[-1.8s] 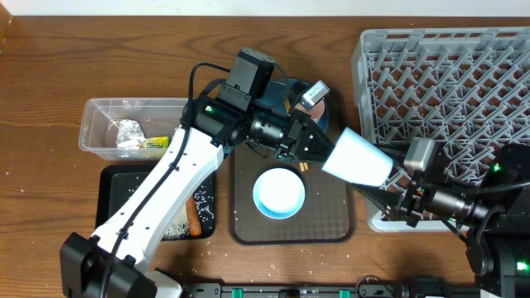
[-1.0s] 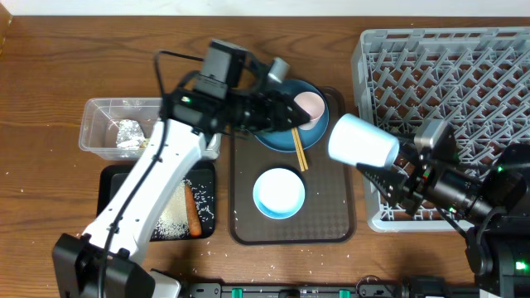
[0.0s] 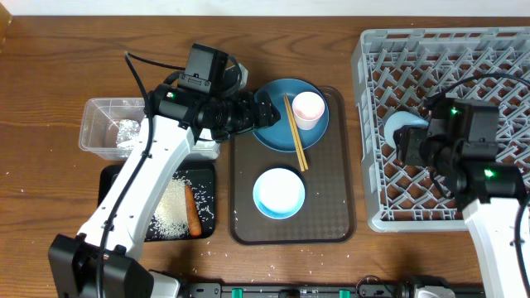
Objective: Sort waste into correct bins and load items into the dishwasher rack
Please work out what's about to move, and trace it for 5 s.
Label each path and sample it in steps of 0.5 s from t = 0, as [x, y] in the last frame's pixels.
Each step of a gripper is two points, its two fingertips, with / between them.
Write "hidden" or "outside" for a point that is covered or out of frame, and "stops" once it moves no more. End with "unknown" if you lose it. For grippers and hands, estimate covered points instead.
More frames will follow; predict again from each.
light blue cup: [406, 132] [402, 146] [397, 153] stops
robot's left gripper: [245, 127]/[278, 116] [245, 127]/[279, 116] [245, 127]/[279, 116] [245, 127]/[279, 116] [245, 127]/[279, 116] [257, 118]/[282, 109] [293, 111]/[316, 109] [294, 113]/[315, 110] [282, 110]/[302, 105] [284, 114]/[296, 110] [290, 111]/[292, 110]
robot's right gripper: [397, 134]/[422, 136] [393, 145]/[418, 146] [384, 148]/[425, 151] [384, 148]/[425, 152] [383, 153]/[425, 157] [372, 152]/[410, 156] [365, 152]/[402, 156] stops

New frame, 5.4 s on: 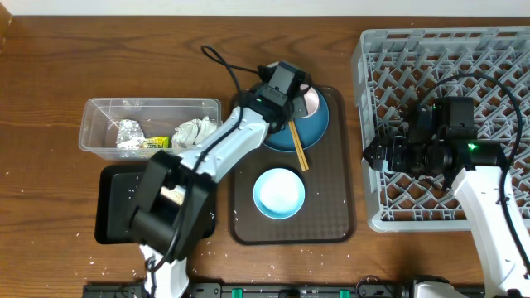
pink cup: [304, 101] [292, 80] [301, 111] [326, 139] [333, 146] [341, 153] [343, 150] [344, 146] [344, 143] [345, 139] [352, 132]
robot's left gripper: [290, 102]/[291, 101] [273, 84]/[274, 84] [292, 112]/[292, 112] [317, 136]/[317, 136] [333, 150]/[333, 150] [333, 148]/[333, 148] [333, 149]/[334, 149] [332, 149]/[334, 149] [328, 149]/[331, 150] [313, 137]/[325, 140] [255, 107]/[288, 107]
robot's right gripper: [365, 153]/[401, 157] [363, 153]/[398, 155] [351, 169]/[368, 139] [353, 182]/[360, 142] [355, 185]/[358, 143] [350, 189]/[352, 148] [348, 178]/[351, 151] [349, 169]/[353, 142] [349, 165]/[354, 140] [349, 161]/[355, 137] [359, 139]/[375, 122]

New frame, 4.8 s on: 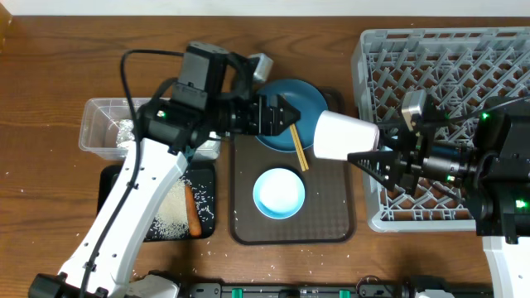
pink cup: [345, 137] [362, 126] [379, 116] [396, 106] [389, 116] stops
robot's left gripper: [273, 114]/[298, 114] [249, 105]/[285, 105] [248, 105]/[285, 104] [248, 105]/[285, 104] [248, 105]/[285, 104] [248, 105]/[285, 104] [248, 105]/[285, 104] [231, 100]/[269, 96] [167, 101]/[205, 87] stops
robot's right gripper: [351, 153]/[361, 131] [383, 113]/[407, 105] [389, 97]/[413, 94] [390, 109]/[413, 109] [387, 104]/[429, 105] [370, 128]/[408, 127] [309, 171]/[336, 158] [255, 201]/[282, 181] [246, 217]/[267, 200] [242, 227]/[257, 214] [250, 220]/[254, 216]

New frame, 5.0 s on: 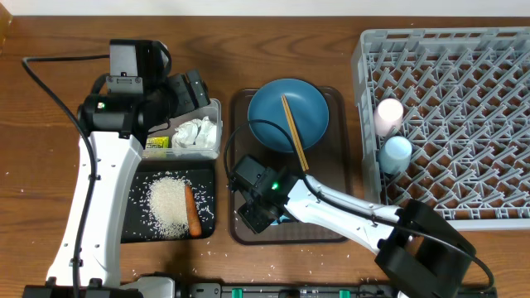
light blue bowl: [273, 199] [273, 199] [273, 199] [274, 199] [274, 200] [273, 196] [291, 161] [393, 79] [434, 38] [434, 51] [428, 58]
robot's right gripper: [250, 220]/[254, 216] [251, 219]/[255, 216] [252, 220]/[258, 215] [254, 220]/[259, 216] [254, 220]/[254, 220] [250, 214]/[250, 214] [272, 170]/[272, 170] [387, 84]/[387, 84] [431, 46]/[431, 46] [434, 55]/[434, 55] [430, 60]/[430, 60]

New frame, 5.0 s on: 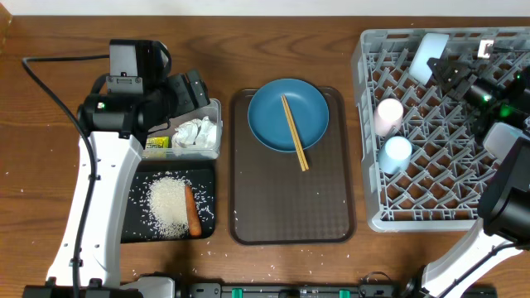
light blue bowl: [428, 58] [426, 58] [424, 58] [426, 65] [430, 73] [434, 80] [436, 81] stops
robot's right gripper: [430, 60]/[430, 60] [428, 60]/[428, 60] [426, 62]/[426, 62] [431, 71]/[431, 71] [452, 72]/[453, 70] [470, 69]/[470, 69] [453, 55]/[453, 56] [442, 34]/[440, 36] [412, 36]/[411, 40] [407, 53]/[410, 56] [431, 55]/[433, 57]

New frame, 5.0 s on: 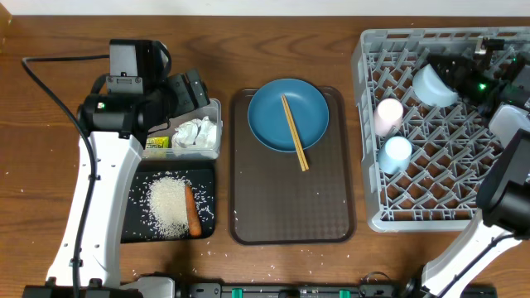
robot's right gripper: [431, 55]/[433, 57] [386, 51]/[394, 52] [305, 112]/[317, 108] [292, 130]/[301, 126] [295, 137]/[302, 135] [299, 141]/[304, 138] [298, 142]/[306, 139] [295, 145]/[305, 141] [297, 144]/[307, 139] stops

